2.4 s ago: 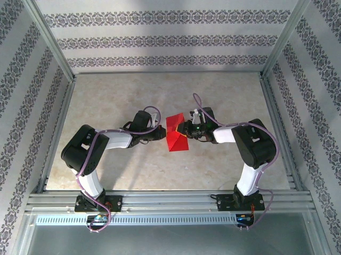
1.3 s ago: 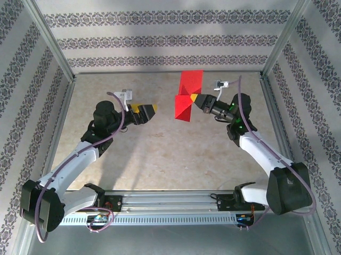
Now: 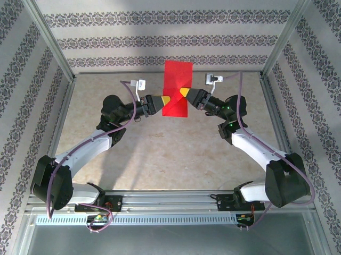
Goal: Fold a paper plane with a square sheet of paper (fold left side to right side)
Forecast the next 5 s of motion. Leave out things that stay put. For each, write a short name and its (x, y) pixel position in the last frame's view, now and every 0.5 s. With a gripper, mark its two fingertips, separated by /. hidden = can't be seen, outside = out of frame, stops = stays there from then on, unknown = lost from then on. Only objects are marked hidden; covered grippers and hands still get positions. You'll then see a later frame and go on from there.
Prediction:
red paper sheet: (177, 88) (170, 98) (163, 108) (153, 115) (148, 124) (155, 134) (160, 137) (160, 138) stops
robot's left gripper: (169, 98)/(170, 98) (169, 102)/(169, 102) (162, 112)/(162, 113) (149, 119)/(150, 119) (146, 128)/(147, 128) (159, 139)/(160, 139) (166, 140)/(174, 141) (162, 127)/(174, 126) (142, 124)/(152, 121) (136, 126)/(146, 122) (137, 127)/(146, 123)
robot's right gripper: (181, 90)/(181, 90) (190, 93)/(190, 93) (209, 108)/(218, 111) (217, 120)/(234, 128) (221, 122)/(238, 131) (219, 123)/(235, 131) (218, 123)/(234, 131) (210, 122)/(219, 128) (177, 131)/(179, 132) (167, 133)/(167, 133) (169, 138)/(169, 138)

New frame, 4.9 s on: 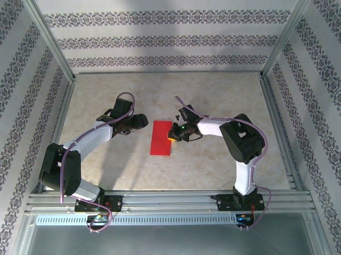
red paper sheet: (161, 138) (168, 139) (173, 140) stops
robot's left gripper: (136, 126)/(146, 122) (145, 134)/(152, 131) (156, 141)/(162, 139) (161, 141)/(166, 140) (163, 142)/(169, 140) (166, 141)/(171, 139) (166, 141)/(172, 138) (166, 137)/(172, 135) (167, 136)/(168, 136) stops
robot's right gripper: (168, 138)/(169, 138) (176, 138)/(177, 138) (180, 140)/(180, 140) (180, 140)/(180, 140) (180, 140)/(180, 140) (180, 140)/(180, 140) (180, 139)/(180, 140) (180, 139)/(180, 140) (180, 139)/(181, 139) (183, 129)/(188, 130) (186, 130)/(192, 128)

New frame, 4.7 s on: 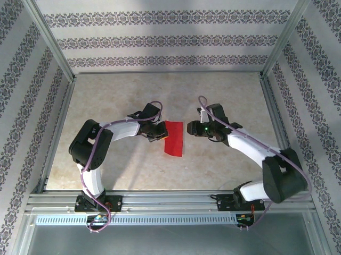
robot's left gripper: (167, 136)/(167, 136) (164, 138)/(165, 138) (165, 138)/(165, 138) (165, 138)/(165, 137) (165, 137)/(165, 137) (165, 137)/(165, 137) (162, 139)/(166, 136) (156, 128)/(159, 126) (168, 129)/(170, 128) (170, 134)/(171, 134) (170, 134)/(170, 134)
robot's right gripper: (187, 128)/(192, 129) (182, 135)/(188, 130) (173, 150)/(180, 139) (167, 161)/(172, 149) (164, 157)/(170, 149) (168, 151)/(169, 149) (170, 149)/(170, 149) (170, 150)/(171, 150) (170, 151)/(170, 151) (170, 153)/(170, 153) (173, 150)/(174, 150)

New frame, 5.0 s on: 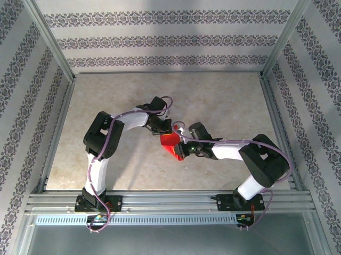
robot's left gripper: (170, 134)/(170, 134) (170, 134)/(171, 134) (170, 134)/(171, 134) (170, 134)/(171, 134) (170, 133)/(171, 133) (164, 127)/(166, 126) (159, 134)/(160, 134) (169, 139)/(170, 139) (172, 142)/(172, 141) (171, 142)/(171, 142) (170, 144)/(170, 144)

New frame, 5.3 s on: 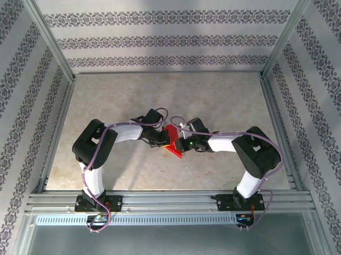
robot's left gripper: (169, 145)/(170, 145) (169, 145)/(169, 145) (169, 145)/(169, 145) (169, 145)/(169, 145) (169, 145)/(169, 145) (169, 145)/(169, 145) (169, 145)/(169, 145) (169, 145)/(169, 145) (169, 143)/(170, 143) (167, 136)/(168, 136) (167, 142)/(168, 142)
robot's right gripper: (176, 146)/(177, 145) (175, 146)/(177, 145) (179, 139)/(185, 138) (177, 147)/(178, 148) (177, 152)/(177, 152) (178, 155)/(179, 155) stops

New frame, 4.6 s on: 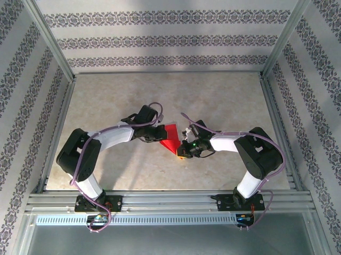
robot's left gripper: (166, 138)/(167, 138) (169, 142)/(169, 142) (174, 147)/(174, 147) (176, 149)/(176, 149) (175, 150)/(175, 150) (174, 149)/(175, 149) (164, 143)/(165, 143) (153, 136)/(153, 136) (171, 144)/(171, 144) (172, 148)/(172, 148) (172, 148)/(172, 148)

